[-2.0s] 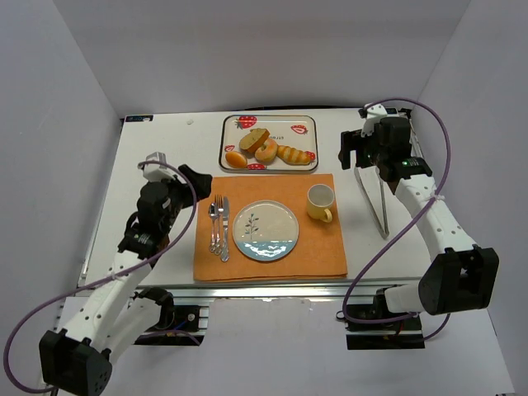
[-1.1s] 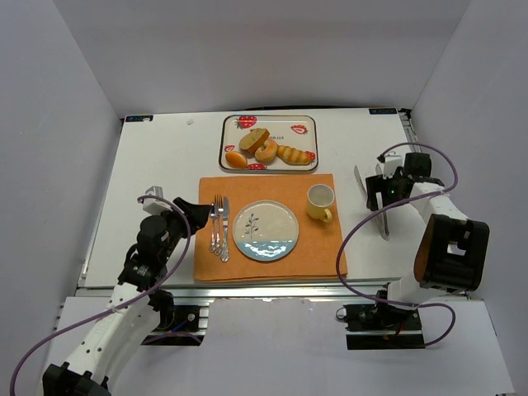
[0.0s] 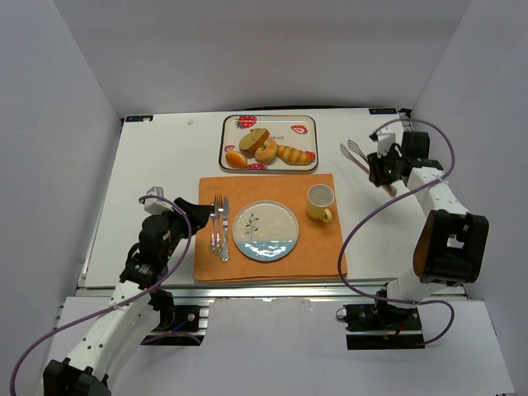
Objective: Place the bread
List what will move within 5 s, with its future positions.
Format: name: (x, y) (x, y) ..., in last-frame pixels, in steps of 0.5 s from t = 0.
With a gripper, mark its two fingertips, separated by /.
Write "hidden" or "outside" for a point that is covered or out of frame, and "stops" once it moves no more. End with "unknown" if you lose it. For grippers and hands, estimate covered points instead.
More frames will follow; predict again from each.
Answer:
metal tongs: (367, 167) (324, 145) (323, 156) (324, 157) (325, 161) (325, 158) (315, 175) (307, 227) (306, 223) (304, 215) (304, 215)
long striped bread roll: (294, 155) (294, 155) (294, 155) (293, 155) (292, 155) (291, 152) (267, 169) (260, 233) (263, 232) (262, 221) (263, 222)
robot's right gripper: (369, 178)/(378, 174) (330, 152)/(335, 144) (329, 164)/(334, 155) (331, 164)/(337, 154) (333, 170)/(337, 161) (333, 162)/(334, 161) (326, 176)/(327, 173) (318, 229)/(318, 224) (316, 227)/(316, 216) (315, 220)/(315, 208) (315, 220)/(315, 208)

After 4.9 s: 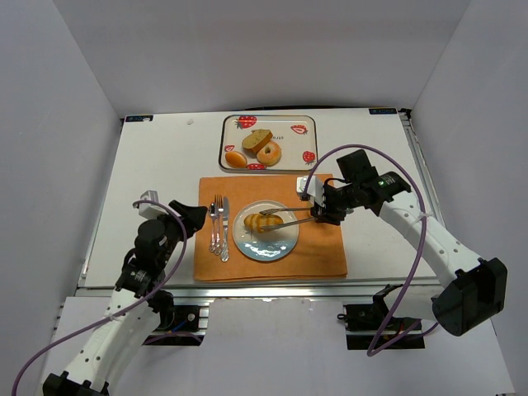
metal tongs: (304, 215) (304, 215) (304, 207) (302, 168) (300, 154) (297, 157) (295, 156) (300, 155) (300, 196) (297, 229) (295, 243)
long striped bread roll: (263, 222) (264, 223) (272, 228) stops
bagel: (268, 153) (268, 153) (268, 153) (268, 153) (268, 154) (268, 154) (268, 153) (267, 146) (262, 193) (259, 231) (258, 247)
slice of bread: (257, 141) (257, 141) (257, 141) (257, 141) (257, 141) (257, 141) (257, 141) (256, 139) (258, 140) (264, 149) (267, 155)
robot's right gripper: (315, 220)/(315, 208) (315, 221)/(315, 208) (316, 216)/(317, 204) (308, 169)/(310, 160) (306, 157)/(307, 146) (304, 163)/(305, 152) (305, 161)/(305, 156) (307, 158)/(307, 153) (312, 186)/(312, 180) (311, 239)/(310, 234) (313, 245)/(310, 233)

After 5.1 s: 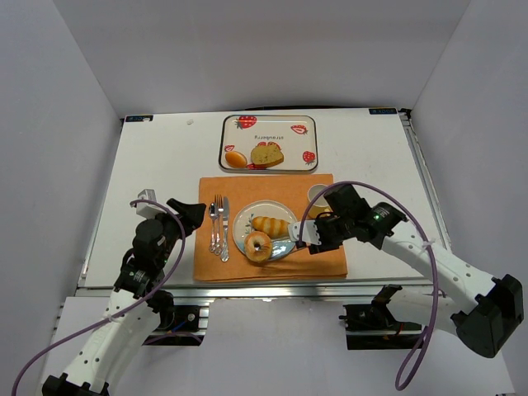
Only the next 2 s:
metal tongs: (295, 243) (303, 231) (330, 182) (375, 192) (371, 196)
robot's left gripper: (190, 211)/(203, 204) (190, 211)/(203, 204) (201, 207)/(201, 207) (210, 218)/(221, 213) (215, 222)/(227, 218)
robot's right gripper: (313, 245)/(309, 233) (312, 240)/(309, 228) (341, 183)/(343, 180) (376, 200)/(380, 200) (369, 209)/(389, 207)

